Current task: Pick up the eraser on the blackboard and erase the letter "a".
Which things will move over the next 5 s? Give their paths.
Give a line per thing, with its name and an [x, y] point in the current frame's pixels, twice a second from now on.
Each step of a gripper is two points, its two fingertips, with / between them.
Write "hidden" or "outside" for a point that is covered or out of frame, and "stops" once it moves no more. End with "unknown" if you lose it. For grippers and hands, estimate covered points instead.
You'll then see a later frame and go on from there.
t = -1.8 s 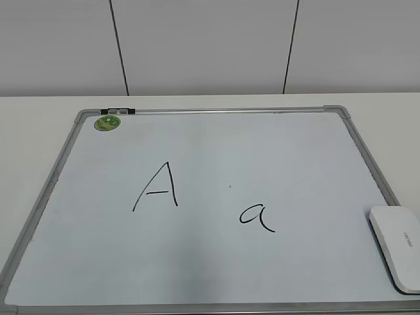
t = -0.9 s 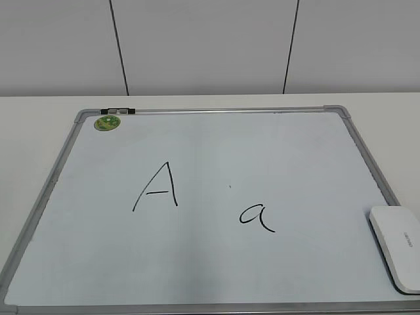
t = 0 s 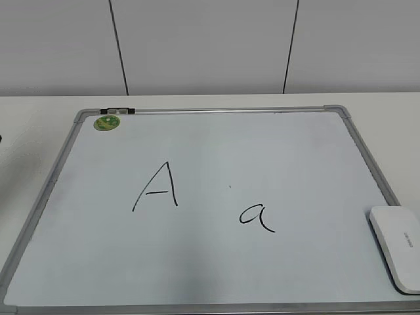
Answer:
robot's left gripper: outside/[22, 122] [29, 138]/[53, 138] [36, 148]/[59, 148] [41, 161]/[63, 162] [46, 175]/[67, 176] [58, 175]/[64, 175] [61, 177]/[65, 177] stops
robot's right gripper: outside outside outside outside outside outside outside outside outside outside [405, 241]/outside

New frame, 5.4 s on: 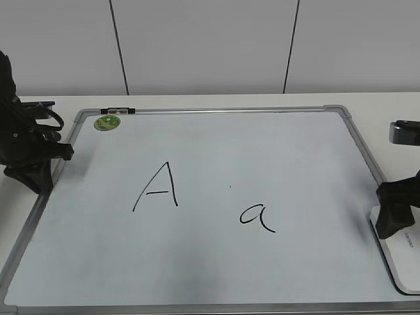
white board eraser: [402, 249] [402, 249] [402, 249] [379, 233] [356, 217] [330, 204] [300, 208] [273, 221] [252, 211] [254, 153] [279, 180]
robot's right gripper: [385, 234]/outside [385, 240]/outside [381, 248]/outside [383, 247]/outside [369, 216]/[406, 216] [305, 198]/[336, 192] [279, 210]/[308, 202] [255, 221]/[283, 210] [219, 231]/[248, 220] [231, 149]/[259, 137] [258, 172]/[286, 162]

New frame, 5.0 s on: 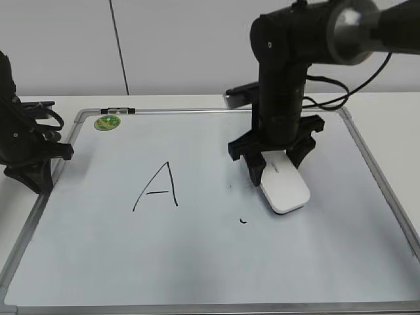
white board eraser: [279, 180] [273, 205] [244, 223] [277, 198] [330, 159] [364, 155] [365, 154] [363, 159] [359, 167] stops
robot's left gripper: [64, 178]/[68, 178] [64, 178]/[68, 178] [64, 178]/[68, 178] [64, 178]/[68, 178] [64, 178]/[68, 178] [64, 178]/[68, 178] [64, 178]/[69, 177] [64, 178]/[69, 177] [64, 178]/[69, 177] [65, 178]/[70, 177] [37, 153]/[75, 153]
robot's right gripper: [258, 172]/[286, 162] [249, 207]/[276, 198] [225, 224]/[252, 211] [213, 225]/[241, 213] [307, 155]/[337, 152] [345, 154]/[376, 149] [347, 162]/[378, 158] [343, 158]/[372, 157] [341, 165]/[370, 165] [334, 143]/[370, 143] [340, 122]/[377, 123]

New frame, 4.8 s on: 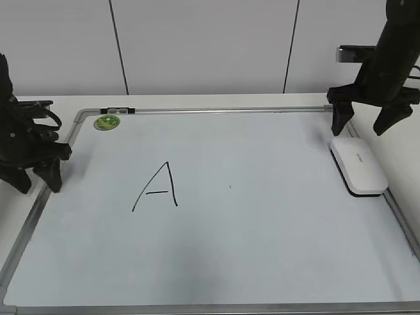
robot's left gripper: [48, 172]/[76, 171] [23, 138]/[59, 139] outside/[3, 107] outside outside stops
robot's right gripper: [337, 133]/[374, 133] [350, 108]/[383, 108] [374, 120]/[410, 123] [389, 152]/outside outside outside stops

